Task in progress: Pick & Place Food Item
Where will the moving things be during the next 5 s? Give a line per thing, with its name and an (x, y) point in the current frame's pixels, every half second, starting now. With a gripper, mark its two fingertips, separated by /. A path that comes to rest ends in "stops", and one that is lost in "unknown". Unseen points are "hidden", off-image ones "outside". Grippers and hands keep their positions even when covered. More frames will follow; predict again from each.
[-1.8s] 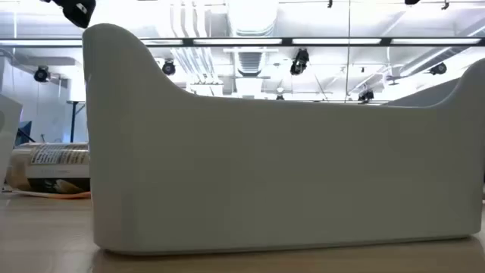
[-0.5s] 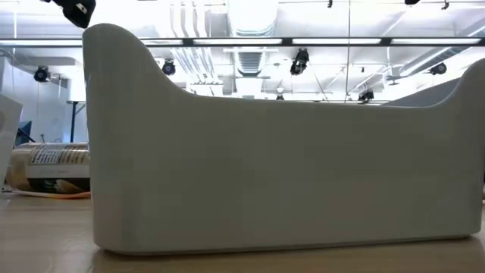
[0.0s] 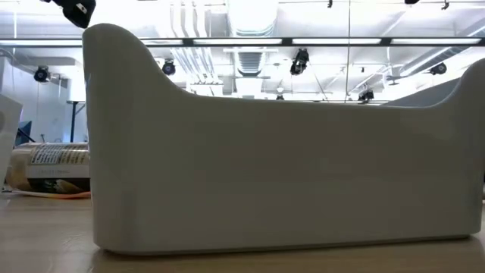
robot's left gripper: outside outside outside outside outside outside outside outside (128, 8)/(128, 1) stops
robot's right gripper: outside outside outside outside outside/(340, 1) (348, 61)/(358, 75) (371, 116)/(386, 120) (377, 143)/(389, 141) (384, 157)/(394, 153) (383, 159)/(399, 153) (388, 169)/(403, 155)

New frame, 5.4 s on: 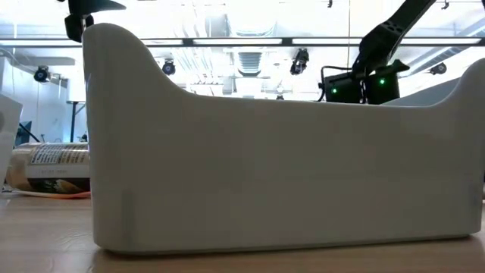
small orange snack packet: hidden hidden hidden hidden (345, 93) (308, 62) (281, 34) (260, 14) (244, 2) (241, 2) (239, 3)
robot's left gripper: (127, 8)/outside (127, 9)/outside (127, 9)/outside (127, 9)/outside (141, 17)/(141, 8) outside outside outside outside outside outside
robot's right gripper: (388, 180)/(401, 166) (388, 181)/(399, 171) (392, 177)/(396, 174) (387, 159)/(388, 159) (350, 100)/(351, 100) (302, 59)/(303, 60) (271, 33)/(271, 35) (264, 2)/(264, 3) outside outside outside

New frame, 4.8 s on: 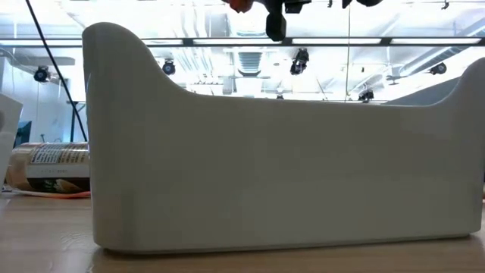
robot's right gripper: outside outside outside/(235, 17) (232, 18)/(244, 50) (249, 44)/(263, 71) (272, 60)/(288, 81) (280, 63)/(295, 83) stops

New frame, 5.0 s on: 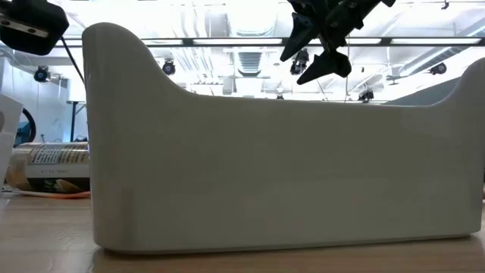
robot's left gripper: outside outside outside (6, 33)/outside (72, 14)/outside (76, 16)/outside (78, 17)/outside (77, 26)/outside stops
robot's right gripper: (282, 61)/(297, 83) (282, 61)/(297, 83) (282, 59)/(297, 81) (319, 79)/(340, 95) (312, 75)/(318, 88) (309, 108)/(286, 104) (304, 138)/(272, 129) (294, 152)/(268, 145) (293, 172)/(271, 164) (290, 179)/(269, 171) (291, 182)/(270, 174)

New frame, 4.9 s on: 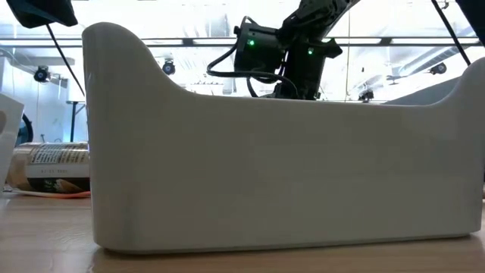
red ramen packet: hidden hidden hidden hidden (289, 104) (287, 48) (284, 42) (280, 41) (264, 41) (218, 47) (198, 50)
white plastic caddy: (282, 158) (282, 158) (282, 158) (282, 158) (282, 158) (282, 158) (282, 158) (282, 158) (282, 158) (282, 158) (259, 159)
robot's right gripper: (290, 181)/(270, 173) (286, 183)/(282, 181) (286, 175)/(286, 175) (275, 124)/(275, 124) (269, 78)/(269, 78) (258, 2)/(258, 2) outside outside outside outside outside

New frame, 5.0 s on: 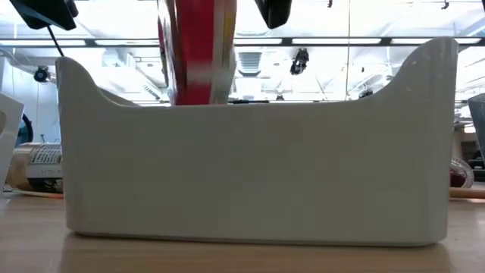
red ramen packet: (198, 50) (197, 52) (185, 60) (166, 73) (182, 94) (197, 116) (186, 117) (163, 109) (149, 100) stops
white plastic caddy: (259, 159) (259, 159) (255, 159) (247, 159) (246, 159) (255, 159) (256, 159) (246, 159) (233, 159) stops
robot's left gripper: (75, 30)/outside (75, 30)/outside (75, 28)/outside (75, 28)/outside (75, 28)/outside (79, 16)/outside (80, 14)/outside (77, 14)/outside stops
robot's right gripper: outside outside outside (154, 9)/(154, 9) (163, 29)/(163, 29) (165, 67)/(166, 67) (141, 70)/(141, 70) (118, 65)/(119, 65) (91, 53)/(117, 54) outside outside

